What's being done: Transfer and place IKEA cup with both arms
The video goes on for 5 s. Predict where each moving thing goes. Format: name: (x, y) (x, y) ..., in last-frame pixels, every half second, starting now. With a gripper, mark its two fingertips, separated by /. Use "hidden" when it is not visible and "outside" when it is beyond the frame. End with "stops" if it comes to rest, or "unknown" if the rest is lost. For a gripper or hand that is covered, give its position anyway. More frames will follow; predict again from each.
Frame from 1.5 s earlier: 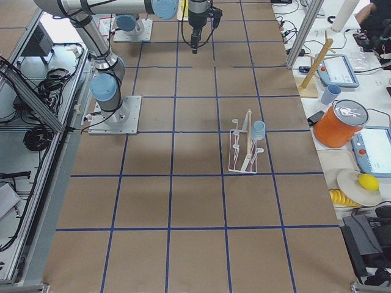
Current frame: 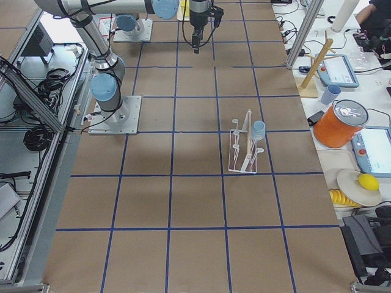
robot's right gripper: (200, 40)/(196, 52) (205, 40)/(201, 53) (217, 48)/(213, 61) (235, 60)/(234, 74) (248, 76)/(250, 92) (251, 90)/(255, 107) (260, 101)/(265, 117) (258, 113)/(263, 129) (256, 117)/(260, 134) stops

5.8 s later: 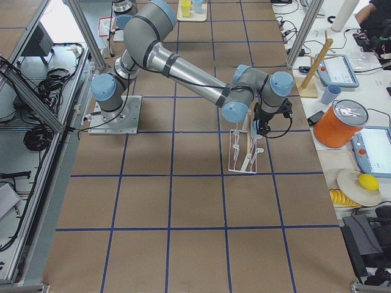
light blue cup: (258, 129) (259, 127) (260, 125) (260, 120) (257, 103) (253, 86) (250, 71) hidden hidden hidden hidden
robot's right gripper: (255, 121)/(258, 133) (257, 120)/(260, 132) (259, 116)/(262, 128) (259, 114)/(263, 126) (258, 109)/(261, 121) (256, 95)/(260, 108) (251, 56)/(253, 70) (247, 12)/(245, 26) outside/(237, 6) outside outside

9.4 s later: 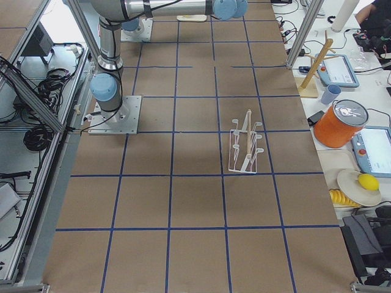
robot's left gripper: outside outside outside outside outside outside outside outside (199, 5)/(199, 5) (198, 9)/(198, 9) (198, 8)/(197, 11)
robot's right gripper: outside outside outside (222, 6)/(210, 23) (216, 35)/(207, 50) (216, 38)/(210, 50) (208, 45)/(202, 56) (191, 43)/(187, 55) (196, 42)/(193, 54) stops

